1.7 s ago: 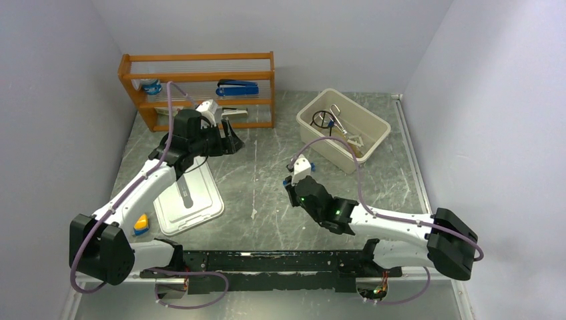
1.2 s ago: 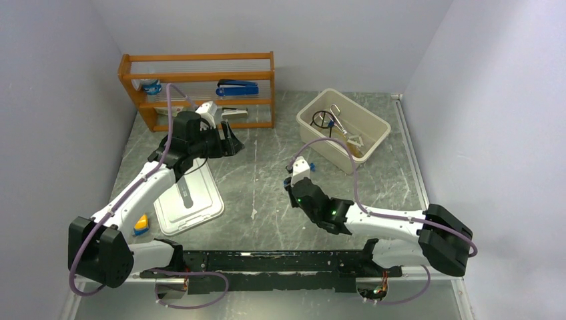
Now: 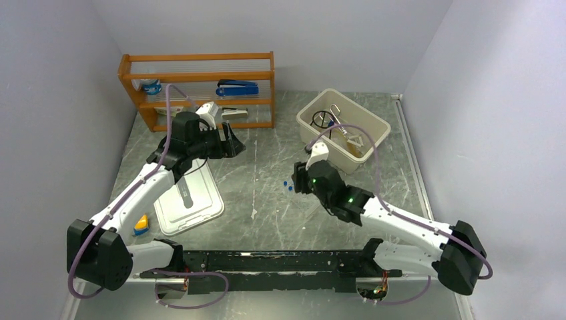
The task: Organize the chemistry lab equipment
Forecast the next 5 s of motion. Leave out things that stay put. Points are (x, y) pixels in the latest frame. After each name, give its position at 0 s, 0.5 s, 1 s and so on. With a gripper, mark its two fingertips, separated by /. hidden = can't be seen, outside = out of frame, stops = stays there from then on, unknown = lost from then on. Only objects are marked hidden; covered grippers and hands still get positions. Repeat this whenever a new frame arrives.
robot's left gripper: (228, 148)/(244, 147) (230, 151)/(246, 151) (231, 152)/(247, 152) (231, 152)/(247, 152) (231, 152)/(247, 152) (237, 147)/(253, 148) (275, 148)/(287, 148) (287, 142)/(291, 143) (290, 151)/(290, 151) (280, 161)/(281, 162) (277, 165)/(278, 166)
robot's right gripper: (293, 175)/(305, 172) (311, 170)/(321, 169) (316, 178)/(325, 176) (314, 178)/(319, 177) (310, 171)/(310, 171) (300, 141)/(301, 141) (292, 128)/(292, 129) (285, 132)/(286, 132) (283, 132)/(289, 134) (283, 147)/(288, 147) (280, 151)/(284, 152)

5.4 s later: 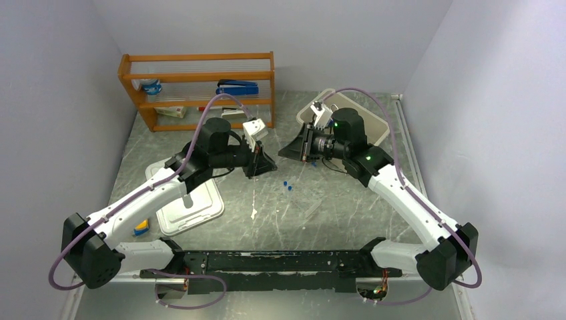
blue-capped test tube: hidden (299, 154) hidden hidden hidden hidden hidden hidden (294, 192) stops
robot's left gripper: (276, 166)/(277, 167) (262, 153)/(277, 165) (243, 140)/(261, 143) (234, 135)/(254, 137) (236, 140)/(255, 142) (238, 141)/(256, 143) (237, 142)/(256, 144) (237, 143)/(256, 145) (237, 145)/(256, 147) (233, 147)/(252, 149) (232, 147)/(251, 149)
robot's right gripper: (280, 153)/(281, 153) (301, 148)/(303, 148) (303, 174)/(305, 173) (298, 187)/(300, 186) (293, 192)/(295, 191) (294, 190)/(296, 189) (293, 192)/(295, 191) (291, 195)/(298, 192) (290, 170)/(302, 167) (313, 169)/(325, 168) (315, 174)/(324, 173)

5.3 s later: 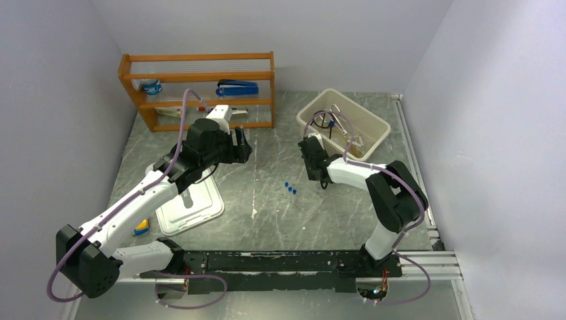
blue-capped test tube: hidden hidden hidden (292, 137) (278, 139) (275, 142) (276, 141) hidden hidden hidden hidden
robot's left gripper: (232, 147)/(251, 149) (232, 147)/(251, 149) (233, 146)/(254, 149) (249, 144)/(267, 148) (270, 151)/(278, 151) (276, 150)/(281, 149) (278, 156)/(279, 156) (272, 159)/(273, 160) (270, 165)/(270, 166) (269, 166)/(270, 168) (263, 157)/(277, 165)
robot's right gripper: (314, 173)/(318, 172) (306, 165)/(309, 164) (304, 156)/(305, 155) (291, 129)/(292, 129) (277, 132)/(277, 132) (272, 136)/(272, 136) (269, 135)/(274, 136) (272, 139)/(275, 139) (271, 146)/(274, 146) (271, 148)/(272, 148) (310, 137)/(312, 137)

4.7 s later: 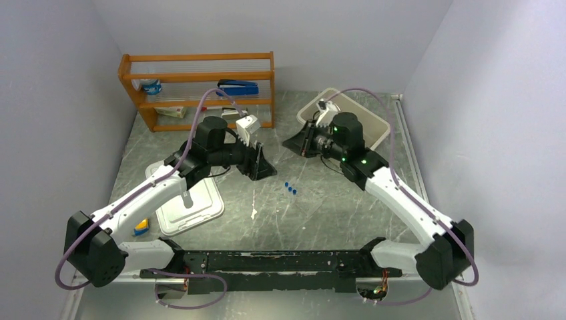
white plastic bin lid: (185, 192) (185, 192) (185, 192) (185, 192) (185, 192) (185, 192) (185, 192) (185, 192) (185, 192) (187, 193) (206, 194)
robot's left gripper: (265, 161)/(277, 172) (259, 153)/(274, 160) (249, 152)/(267, 154) (246, 152)/(263, 153) (245, 152)/(262, 153) (245, 152)/(262, 153) (243, 152)/(261, 152) (220, 124)/(241, 124) (154, 102)/(186, 97) (164, 111)/(194, 108) (174, 117)/(202, 114)
robot's right gripper: (285, 143)/(286, 143) (314, 156)/(317, 155) (308, 185)/(310, 184) (298, 191)/(301, 190) (298, 192)/(300, 191) (300, 195)/(302, 194) (295, 197)/(304, 193) (268, 167)/(281, 162) (213, 188)/(222, 183) (214, 194)/(218, 192) (237, 195)/(239, 194)

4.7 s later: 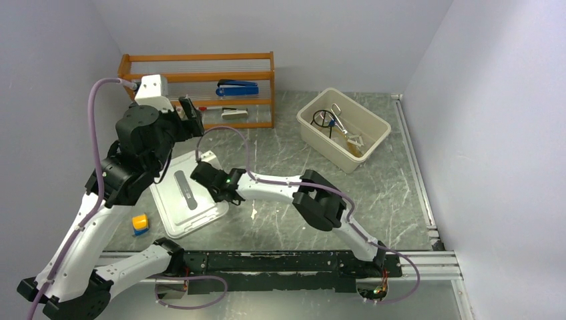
white plastic bin lid: (187, 194) (222, 194) (223, 193) (230, 185) (236, 172) (237, 170) (233, 161) (236, 143) (264, 120) (321, 105) (341, 112)
robot's left gripper: (170, 114)/(199, 111) (184, 128)/(210, 126) (182, 149)/(208, 145) (190, 177)/(215, 169) (199, 180)/(223, 171) (207, 185)/(226, 173) (223, 167)/(226, 165) (224, 155)/(225, 153) (250, 124)/(251, 123) (313, 111)/(315, 110) (341, 117)/(343, 116)
robot's right gripper: (219, 194)/(222, 192) (253, 197)/(257, 195) (250, 187)/(252, 185) (260, 177)/(260, 177) (267, 168)/(267, 168) (266, 164)/(266, 164) (265, 159)/(265, 159) (270, 137)/(279, 137) (304, 111)/(315, 113) (359, 96)/(370, 102) (365, 100)/(377, 106)

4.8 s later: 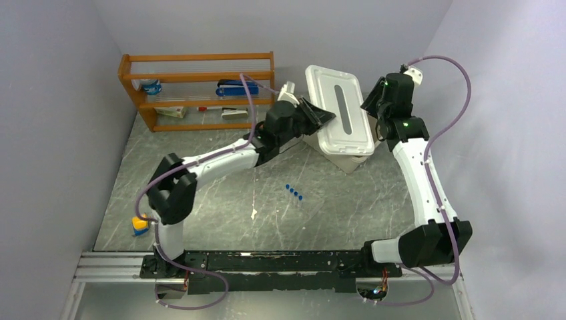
white plastic bin lid: (340, 110) (345, 115) (344, 121) (340, 124) (334, 126) (334, 125) (339, 123) (342, 120) stops
robot's left gripper: (334, 117)/(336, 116) (344, 118)/(345, 115) (338, 128)/(344, 122) (328, 138)/(342, 127) (317, 141)/(338, 134) (318, 141)/(338, 136) (315, 140)/(336, 137) (307, 118)/(327, 118) (304, 111)/(321, 114) (299, 110)/(316, 114) (300, 112)/(312, 115)
robot's right gripper: (368, 99)/(380, 106) (359, 106)/(371, 111) (350, 110)/(362, 113) (347, 113)/(361, 116) (370, 126)/(383, 133) (371, 143)/(380, 149) (377, 139)/(383, 141) (383, 132)/(387, 133) (386, 128)/(390, 128) (386, 125)/(389, 125) (386, 124)/(390, 123)

